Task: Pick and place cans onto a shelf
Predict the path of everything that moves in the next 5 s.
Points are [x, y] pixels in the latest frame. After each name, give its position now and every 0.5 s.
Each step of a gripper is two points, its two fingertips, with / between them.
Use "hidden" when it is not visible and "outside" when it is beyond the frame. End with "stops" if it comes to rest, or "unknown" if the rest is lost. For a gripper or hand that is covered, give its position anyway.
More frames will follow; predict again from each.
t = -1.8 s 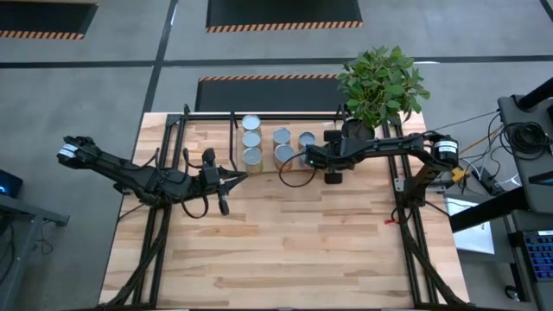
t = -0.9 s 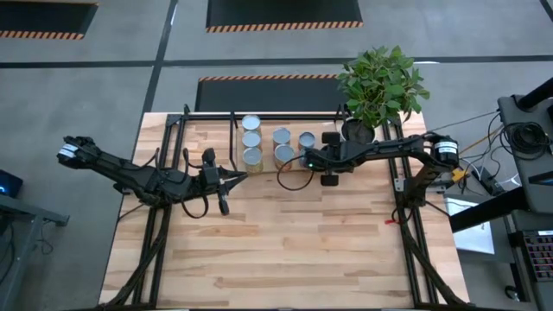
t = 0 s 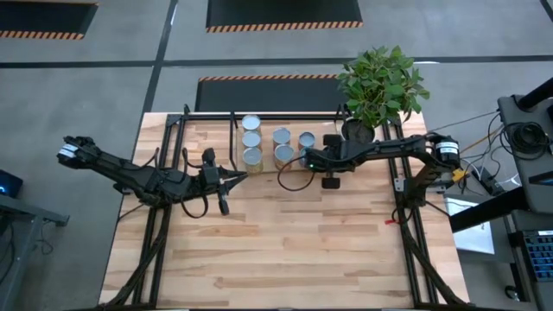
robot's left gripper: [247, 173]/[248, 174] [247, 173]/[248, 174] [247, 173]/[248, 174] [247, 173]/[248, 174] [247, 173]/[248, 174] [247, 173]/[248, 174] [247, 173]/[248, 174] [247, 173]/[248, 174] [232, 191]/[232, 192] [213, 204]/[213, 205] [205, 195]/[205, 195]
robot's right gripper: [325, 161]/[325, 161] [322, 159]/[322, 159] [325, 168]/[325, 167] [320, 172]/[320, 171] [318, 171]/[318, 171] [322, 173]/[322, 172] [324, 168]/[324, 168] [324, 166]/[324, 166] [314, 185]/[314, 185] [329, 189]/[329, 188] [340, 182]/[340, 182]

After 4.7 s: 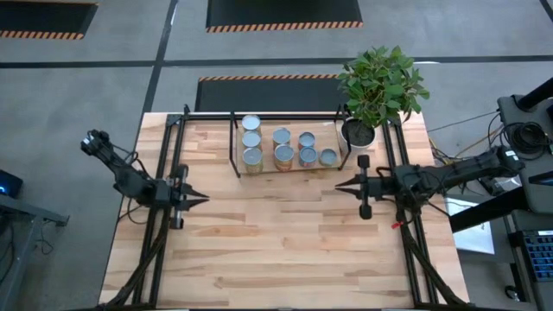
robot's right gripper: [335, 187]/[335, 187] [342, 180]/[342, 180] [347, 176]/[347, 175] [357, 179]/[357, 178] [350, 185]/[350, 185] [350, 172]/[350, 171] stops

